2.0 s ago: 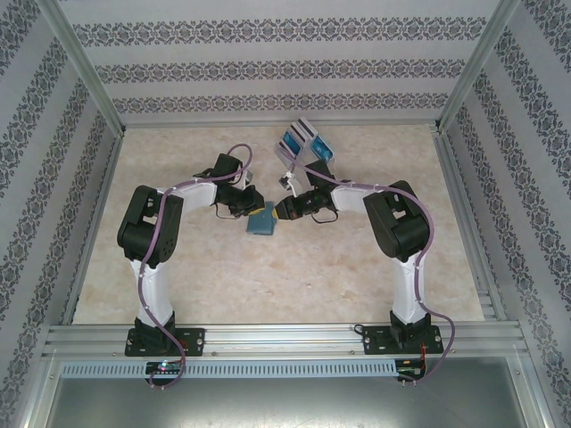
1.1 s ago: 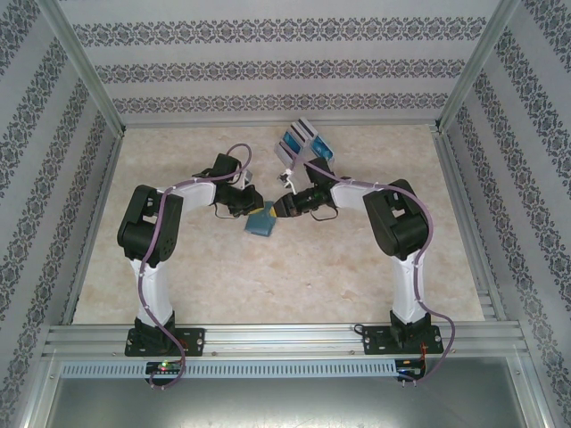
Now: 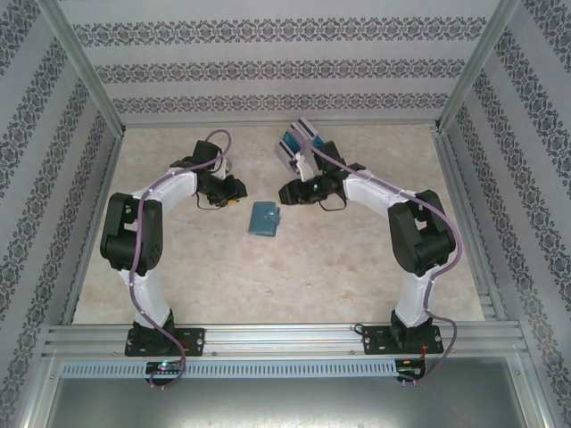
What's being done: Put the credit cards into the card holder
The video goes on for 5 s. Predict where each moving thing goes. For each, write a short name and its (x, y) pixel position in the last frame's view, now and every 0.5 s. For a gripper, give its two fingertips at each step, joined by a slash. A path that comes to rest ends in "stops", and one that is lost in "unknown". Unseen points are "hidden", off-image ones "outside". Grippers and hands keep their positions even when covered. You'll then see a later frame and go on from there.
teal card holder wallet: (264, 218) (265, 218) (267, 218) (268, 216) (268, 216) (271, 217) (279, 223) stops
robot's left gripper: (239, 200)/(246, 197) (251, 217)/(255, 214) (255, 216)/(259, 213) (257, 212)/(261, 210) (258, 214)/(262, 212) (259, 214)/(263, 213) (264, 224)/(266, 223) stops
robot's right gripper: (278, 200)/(287, 200) (279, 223)/(284, 225) (276, 220)/(280, 222) (275, 219)/(280, 222) (273, 217)/(280, 222) (272, 215)/(282, 221) (288, 214)/(297, 218) (289, 219)/(297, 224) (288, 221)/(296, 225) stops

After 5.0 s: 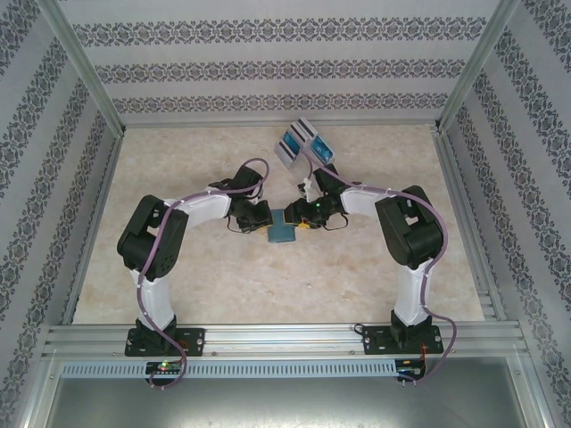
robot's right gripper: (284, 222)/(294, 225) (287, 220)/(296, 224) (286, 223)/(295, 226) (287, 225)/(295, 227) (286, 225)/(295, 226) (295, 226)/(304, 229) (297, 224)/(304, 227) (296, 224)/(302, 227) (293, 224)/(300, 228) stops

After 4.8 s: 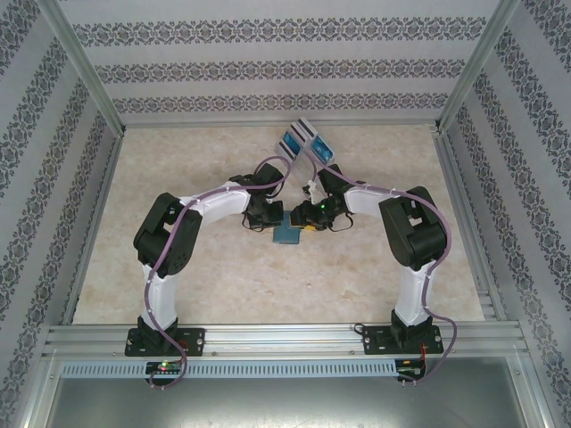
robot's right gripper: (290, 226)/(300, 228) (290, 227)/(299, 229) (284, 227)/(294, 228) (282, 227)/(292, 228) (282, 226)/(292, 227) (280, 227)/(292, 227) (283, 230)/(295, 230) (290, 224)/(302, 226) (289, 228)/(301, 230) (288, 224)/(299, 230) (307, 218)/(317, 224)

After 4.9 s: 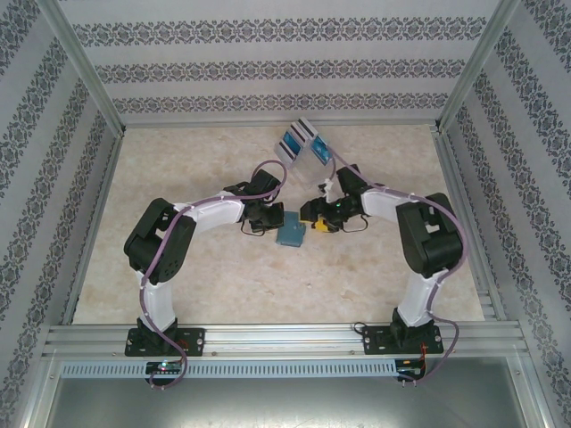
teal card holder wallet: (291, 229) (292, 229) (292, 229) (293, 229) (293, 228) (294, 224) (294, 220) stops
robot's right gripper: (299, 220)/(312, 227) (302, 229)/(305, 231) (298, 229)/(302, 231) (298, 224)/(302, 226) (292, 229)/(296, 231) (292, 226)/(296, 228) (296, 221)/(298, 222) (296, 217)/(298, 217) stops

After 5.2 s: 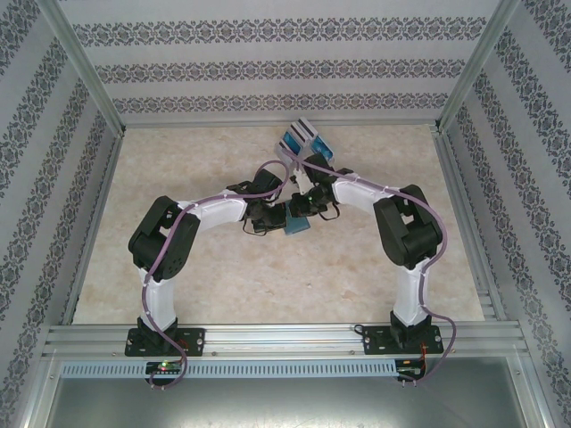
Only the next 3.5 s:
robot's left gripper: (283, 226)/(283, 226) (283, 227)/(283, 227) (283, 227)/(283, 227) (278, 219)/(283, 218) (208, 189)/(230, 183) (149, 215)/(181, 203) (163, 208)/(194, 205) (172, 200)/(202, 201)
robot's right gripper: (293, 214)/(295, 214) (293, 214)/(296, 214) (292, 215)/(294, 214) (290, 206)/(297, 205) (352, 181)/(375, 180) (387, 192)/(418, 198) (376, 194)/(407, 197) (372, 192)/(402, 194)

